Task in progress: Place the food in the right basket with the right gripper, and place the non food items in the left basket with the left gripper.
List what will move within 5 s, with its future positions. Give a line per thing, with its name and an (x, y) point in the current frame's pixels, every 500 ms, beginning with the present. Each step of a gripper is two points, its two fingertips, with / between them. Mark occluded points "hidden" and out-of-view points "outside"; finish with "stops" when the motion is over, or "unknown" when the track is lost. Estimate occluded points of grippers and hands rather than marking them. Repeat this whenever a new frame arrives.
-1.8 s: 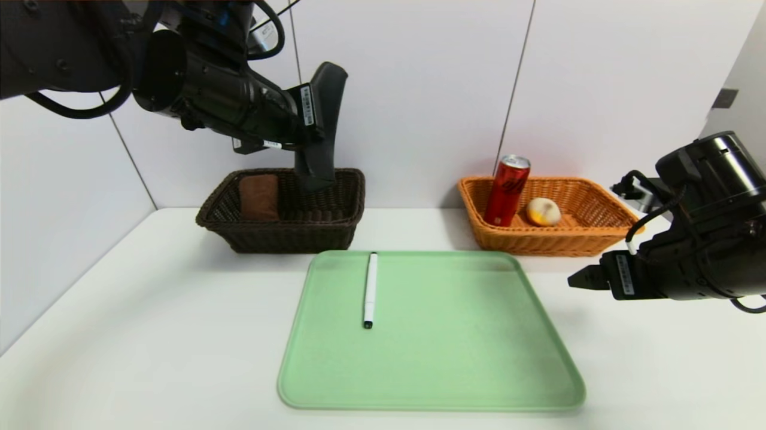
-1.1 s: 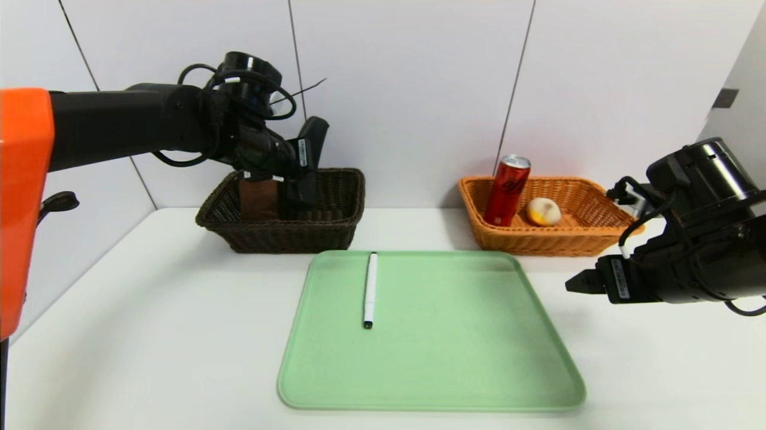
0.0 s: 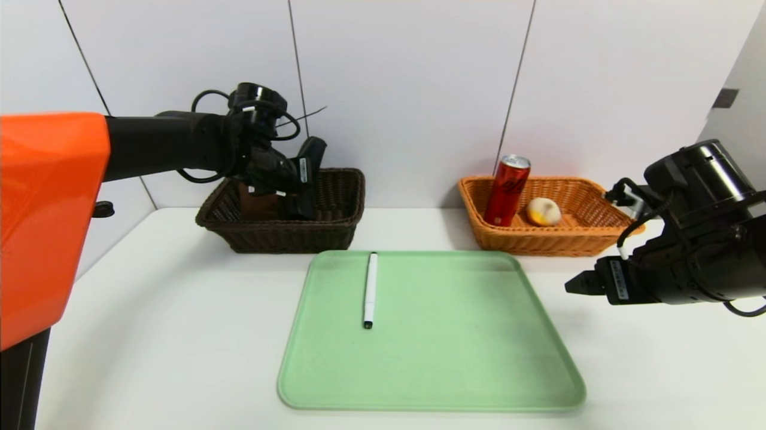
robot's left gripper: (295, 186)/(305, 184) (289, 186)/(311, 182) (279, 164)/(317, 156) (308, 188)/(363, 177) (352, 236)/(419, 236) (360, 274)/(424, 275) (353, 285)/(411, 288) (344, 287)/(400, 289) (344, 289)/(399, 293) (356, 290)/(387, 293) (368, 292)/(373, 293)
robot's right gripper: (573, 290)/(640, 285) (573, 290)/(640, 286) (573, 292)/(640, 287) (568, 283)/(634, 280) (566, 279)/(631, 277) (567, 287)/(631, 285) (560, 287)/(622, 283) stops

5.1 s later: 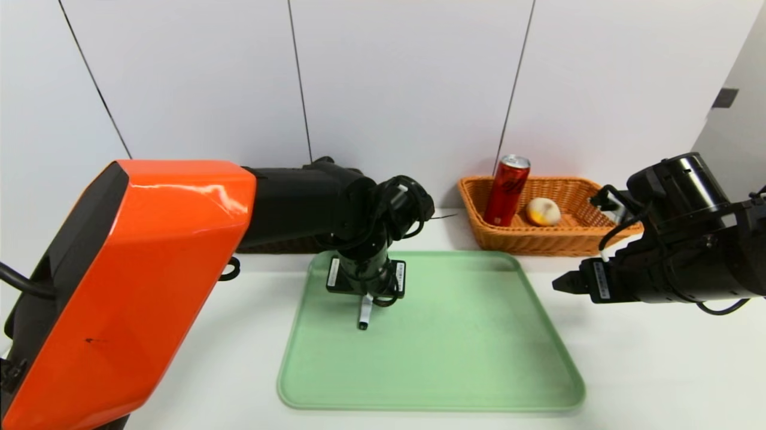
white marker pen: (369, 291) (400, 249) (356, 167) (289, 157) (269, 181) (271, 194) (280, 199) stops
robot's left gripper: (368, 292)/(373, 292) (407, 269)/(413, 269) (352, 153)/(356, 150) (289, 163)/(292, 160) (272, 186)/(275, 182) (268, 195)/(270, 192) (260, 205)/(279, 182) (228, 144)/(267, 120) (172, 138)/(235, 142) outside/(43, 258) outside
robot's right gripper: (560, 287)/(623, 282) (561, 288)/(625, 283) (561, 288)/(624, 283) (560, 289)/(623, 284) (559, 290)/(622, 285) (559, 290)/(622, 285) (559, 291)/(622, 286) (556, 265)/(619, 260) (560, 168)/(626, 161) (666, 194)/(753, 192) outside

